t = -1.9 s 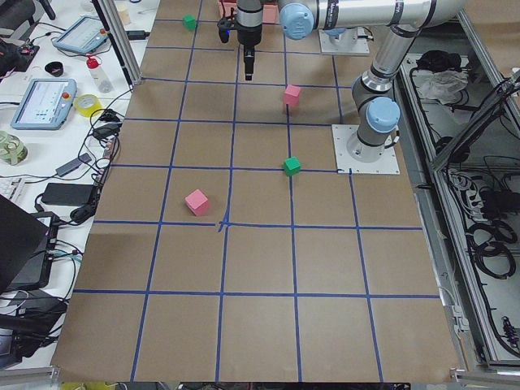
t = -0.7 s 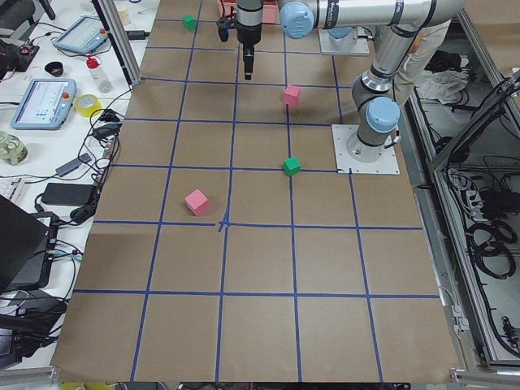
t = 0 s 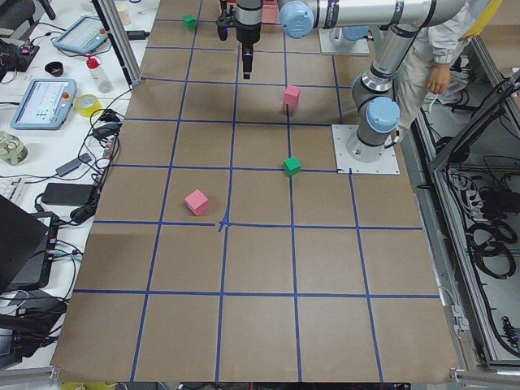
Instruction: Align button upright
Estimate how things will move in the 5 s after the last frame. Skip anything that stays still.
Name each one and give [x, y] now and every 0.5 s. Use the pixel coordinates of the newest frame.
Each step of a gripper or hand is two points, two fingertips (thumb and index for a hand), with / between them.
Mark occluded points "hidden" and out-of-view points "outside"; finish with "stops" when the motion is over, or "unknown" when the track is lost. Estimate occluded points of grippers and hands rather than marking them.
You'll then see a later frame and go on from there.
small black push button with yellow cap: hidden hidden [234, 72] [237, 77] [240, 82] stops
left gripper: [245, 50]/[245, 46] [235, 63]/[235, 60] [228, 74]/[228, 71] [231, 79]/[231, 76] [234, 85]/[234, 81] [237, 76]/[237, 72] [240, 66]/[240, 61] [242, 55]/[242, 51] outside outside outside
human hand: [428, 87]/[431, 93] [426, 127]/[430, 133] [425, 154]/[429, 159] outside outside outside outside outside outside outside outside

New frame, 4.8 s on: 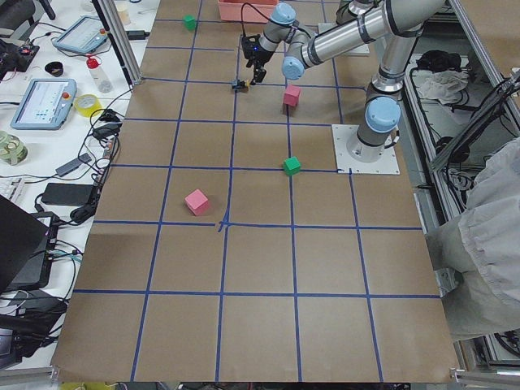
right gripper: [253, 85]/[254, 80] [253, 88]/[254, 83] [247, 89]/[248, 83] [243, 89]/[243, 83] [242, 88]/[242, 83] stops

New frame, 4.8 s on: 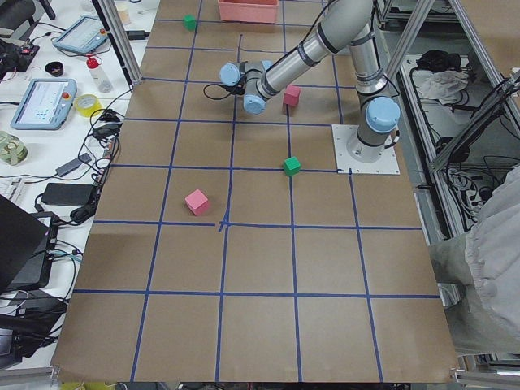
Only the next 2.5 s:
right gripper: [242, 85]/[242, 81] [243, 85]/[243, 81] [243, 86]/[243, 81] [233, 93]/[233, 88] [223, 100]/[224, 95] [216, 105]/[217, 99]

